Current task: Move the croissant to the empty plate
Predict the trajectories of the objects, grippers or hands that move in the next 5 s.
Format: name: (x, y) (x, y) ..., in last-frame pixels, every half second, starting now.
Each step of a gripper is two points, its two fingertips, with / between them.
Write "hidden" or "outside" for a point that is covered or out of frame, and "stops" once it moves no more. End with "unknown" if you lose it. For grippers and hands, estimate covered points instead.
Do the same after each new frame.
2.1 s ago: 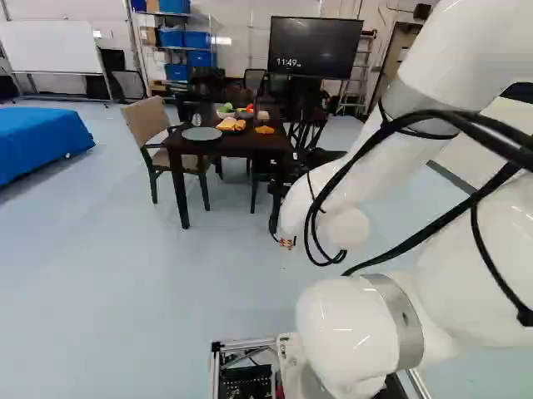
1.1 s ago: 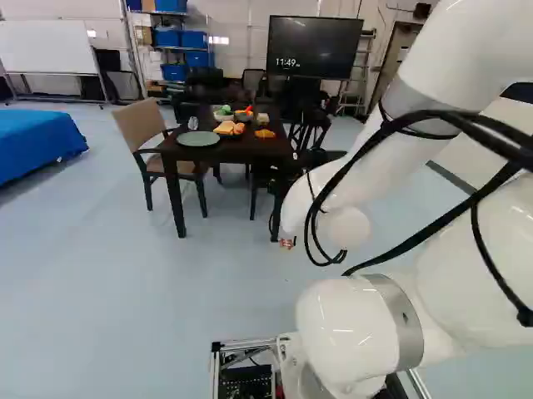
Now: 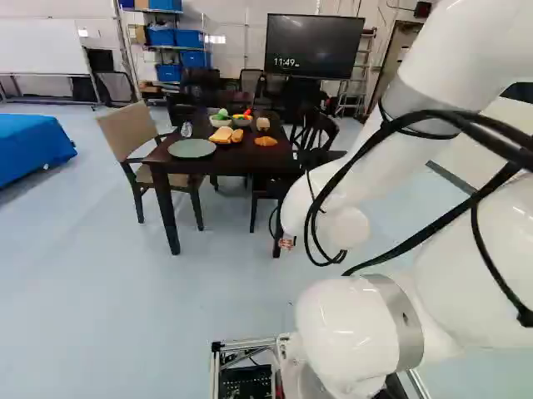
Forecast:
golden croissant: (266, 141) (266, 145) (257, 150) (257, 154) (259, 156) (260, 157) (260, 159) (261, 162) (263, 165) (266, 169) (270, 172)

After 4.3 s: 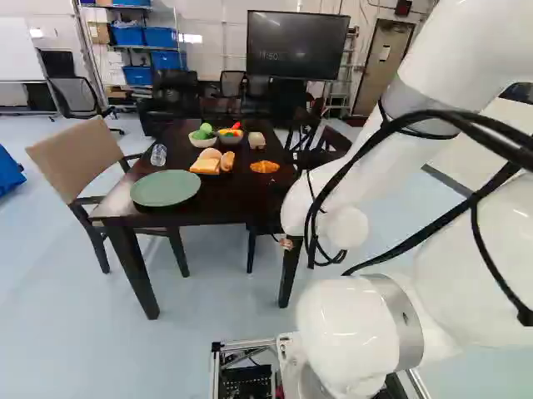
golden croissant: (265, 167) (269, 171) (272, 174) stops
robot's right gripper: (275, 183)/(311, 183) (275, 183)/(311, 183) (275, 183)/(311, 183) (275, 183)/(311, 183) (275, 183)/(311, 183) (274, 177)/(310, 177) (271, 163)/(305, 163) (267, 157)/(300, 157) (267, 155)/(299, 155) (266, 152)/(297, 152) (266, 151)/(296, 151)

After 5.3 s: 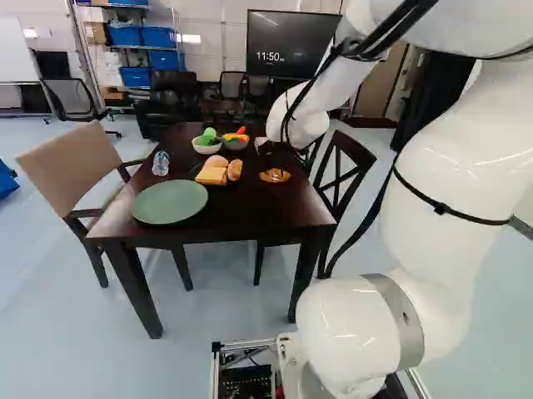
robot's right gripper: (265, 155)/(295, 155) (265, 158)/(295, 158) (265, 156)/(295, 156) (265, 162)/(294, 162) (264, 163)/(293, 163) (264, 162)/(294, 164) (265, 159)/(293, 168) (266, 157)/(292, 171) (268, 155)/(290, 174) (271, 158)/(287, 180) (272, 162)/(285, 185)

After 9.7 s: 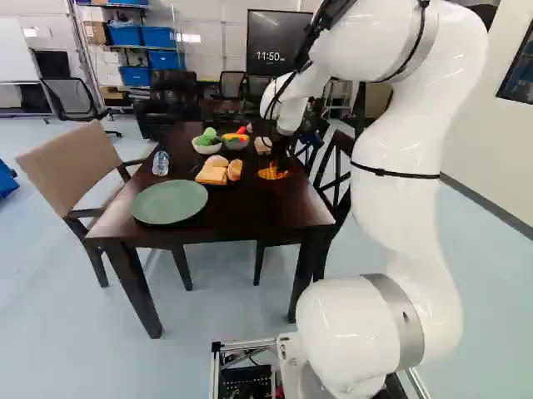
golden croissant: (273, 173) (273, 165) (273, 157) (273, 150) (261, 145) (249, 141) (236, 138) (223, 139) (209, 141) (202, 147) (195, 154)
robot's right gripper: (273, 171)/(278, 179) (274, 163)/(278, 172) (275, 156)/(279, 165) (275, 148)/(279, 157) (266, 139)/(270, 148) (253, 134)/(258, 144) (240, 134)/(246, 144) (227, 135)/(233, 145) (214, 138)/(221, 148) (202, 142)/(211, 153) (194, 148)/(204, 159)

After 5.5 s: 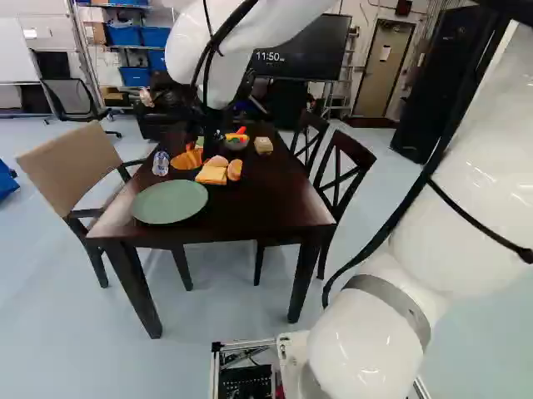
golden croissant: (188, 160) (184, 170) (178, 180) (169, 188) (167, 194) (169, 196) stops
robot's right gripper: (192, 155)/(202, 166) (192, 165)/(203, 176) (182, 174)/(193, 184) (171, 183)/(182, 192) (168, 191)/(179, 200) (163, 186)/(184, 202) (159, 176)/(187, 199) (157, 166)/(186, 191) (160, 155)/(189, 182) (176, 144)/(203, 173) (192, 132)/(218, 164)

